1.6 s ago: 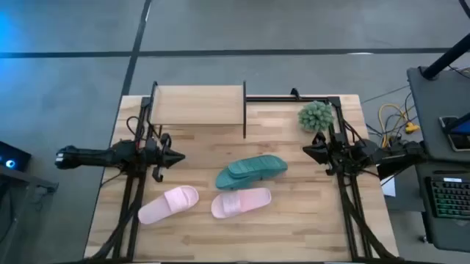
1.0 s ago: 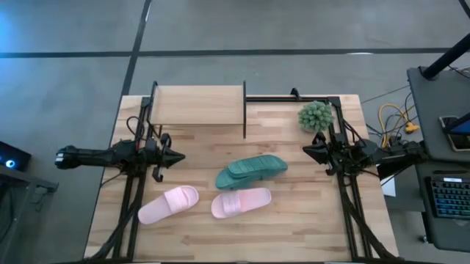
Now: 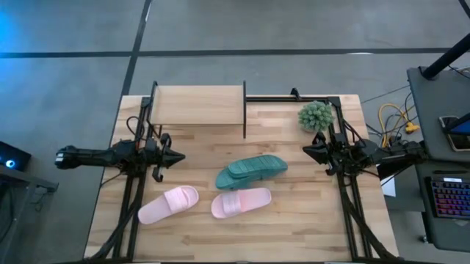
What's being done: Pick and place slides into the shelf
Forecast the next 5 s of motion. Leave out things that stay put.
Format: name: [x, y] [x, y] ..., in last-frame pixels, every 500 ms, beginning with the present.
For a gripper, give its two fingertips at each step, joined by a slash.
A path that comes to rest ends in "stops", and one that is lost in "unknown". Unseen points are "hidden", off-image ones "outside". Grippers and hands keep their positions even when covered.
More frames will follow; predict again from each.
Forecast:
robot's left gripper: [186, 158]/[186, 158] [186, 158]/[186, 158] [186, 158]/[186, 158] [186, 158]/[186, 158] [186, 158]/[186, 158] [186, 158]/[186, 158] [186, 158]/[186, 158] [186, 158]/[186, 158] [167, 142]/[167, 142] [159, 138]/[159, 138] [151, 133]/[151, 133]
robot's right gripper: [303, 150]/[303, 149] [303, 150]/[303, 149] [303, 150]/[303, 149] [303, 149]/[302, 149] [311, 141]/[310, 141] [284, 148]/[284, 148] [292, 153]/[292, 153] [284, 153]/[285, 153] [282, 156]/[287, 152] [280, 151]/[287, 146] [278, 146]/[285, 144]

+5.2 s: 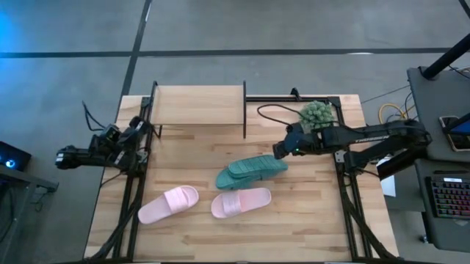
green slide sandal: [246, 175] [246, 175] [246, 175] [246, 175] [246, 175] [245, 175] [245, 175] [245, 175] [245, 175] [246, 181] [262, 164]
green slide sandal: [258, 166] [258, 166] [258, 166] [258, 166] [257, 166] [256, 166] [256, 166] [256, 166] [256, 166] [256, 169] [264, 153]
pink slide sandal: [241, 202] [241, 202] [241, 202] [241, 202] [241, 202] [241, 202] [241, 202] [241, 202] [241, 202] [242, 208] [251, 212]
robot's left gripper: [143, 133]/[143, 134] [162, 130]/[162, 130] [190, 140]/[190, 140] [200, 144]/[200, 144] stops
robot's right gripper: [274, 148]/[282, 145] [269, 148]/[276, 145] [283, 155]/[290, 150] [290, 166]/[296, 159] [290, 174]/[294, 166] [285, 173]/[289, 164] [279, 178]/[282, 166] [281, 174]/[283, 162] [282, 169]/[283, 163] [285, 162]/[286, 160] [287, 134]/[288, 131]

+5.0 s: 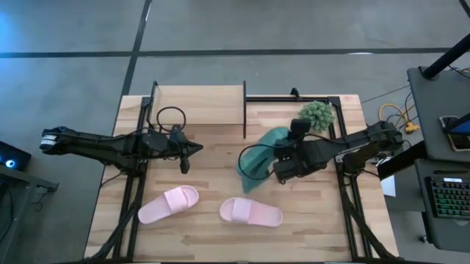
green slide sandal: [262, 164] [264, 150] [265, 135] [253, 121] [239, 125] [228, 105] [221, 99] [222, 112] [231, 139] [244, 162] [256, 170]
green slide sandal: [264, 153] [267, 138] [270, 124] [273, 144] stops
robot's left gripper: [202, 146]/[202, 146] [202, 146]/[202, 146] [202, 145]/[202, 146] [202, 145]/[202, 145] [203, 138]/[203, 138] [196, 127]/[196, 127] [187, 121]/[187, 121] [186, 122]/[186, 122] [188, 123]/[188, 123] [192, 126]/[192, 126] [192, 126]/[193, 126]
robot's right gripper: [287, 134]/[288, 131] [287, 116]/[286, 114] [291, 103]/[291, 101] [286, 109]/[287, 107] [269, 138]/[270, 137] [250, 121]/[251, 121] [236, 118]/[237, 118] [245, 122]/[247, 122] [255, 143]/[255, 142] [270, 164]/[271, 162] [268, 148]/[271, 141]

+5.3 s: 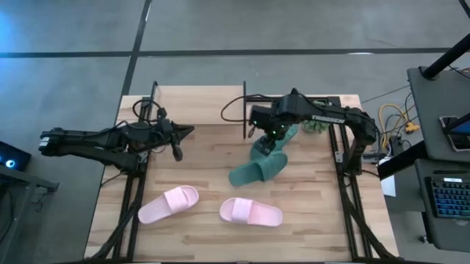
green slide sandal: [258, 169] [258, 169] [258, 169] [256, 166] [254, 162] [248, 147] [222, 116] [212, 109] [209, 106] [207, 103] [206, 102]
robot's left gripper: [192, 126]/[192, 126] [194, 133]/[194, 134] [195, 135]/[195, 135] [196, 136]/[196, 136] [198, 137]/[198, 137] [194, 131]/[194, 131] [183, 119]/[183, 119] [180, 119]/[180, 119] [179, 119]/[179, 119] [174, 114]/[174, 114] [183, 106]/[183, 106]
robot's right gripper: [267, 147]/[273, 140] [273, 175]/[281, 169] [273, 167]/[280, 163] [263, 170]/[268, 165] [263, 168]/[263, 168] [260, 144]/[260, 144] [232, 110]/[232, 110] [218, 101]/[218, 101] [218, 102]/[221, 99] [223, 91]/[229, 86] [216, 116]/[220, 110]

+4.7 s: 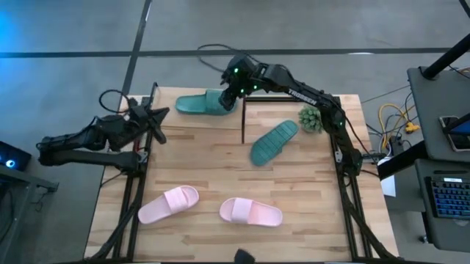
robot's left gripper: [172, 109]/[172, 109] [187, 100]/[187, 100] [191, 87]/[191, 87] [191, 93]/[191, 93] [187, 101]/[187, 101] [185, 101]/[185, 101] [192, 108]/[192, 108] [201, 112]/[201, 112] [196, 108]/[196, 108] [191, 112]/[191, 112] [194, 112]/[194, 112]
robot's right gripper: [219, 100]/[224, 94] [217, 121]/[221, 115] [221, 124]/[224, 120] [223, 126]/[226, 123] [220, 116]/[222, 114] [223, 111]/[225, 109] [224, 105]/[226, 103] [223, 101]/[225, 99] [225, 103]/[227, 101] [222, 103]/[224, 101] [221, 97]/[223, 95]

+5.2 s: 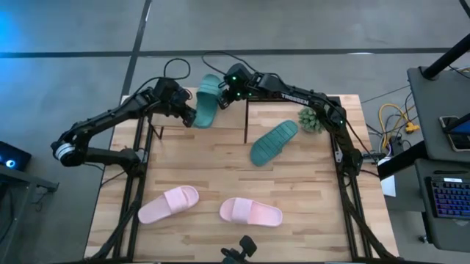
robot's left gripper: [196, 112]/[196, 112] [196, 112]/[196, 112] [188, 102]/[188, 102] [194, 99]/[194, 99] [198, 98]/[198, 98] [187, 100]/[187, 100] [189, 102]/[189, 102] stops
robot's right gripper: [221, 96]/[224, 94] [224, 100]/[226, 98] [226, 98]/[228, 96] [230, 105]/[232, 103] [230, 104]/[233, 102] [246, 112]/[248, 109] [270, 141]/[273, 140] [287, 146]/[291, 148] [282, 144]/[289, 148] [273, 136]/[279, 140] [269, 135]/[273, 137]

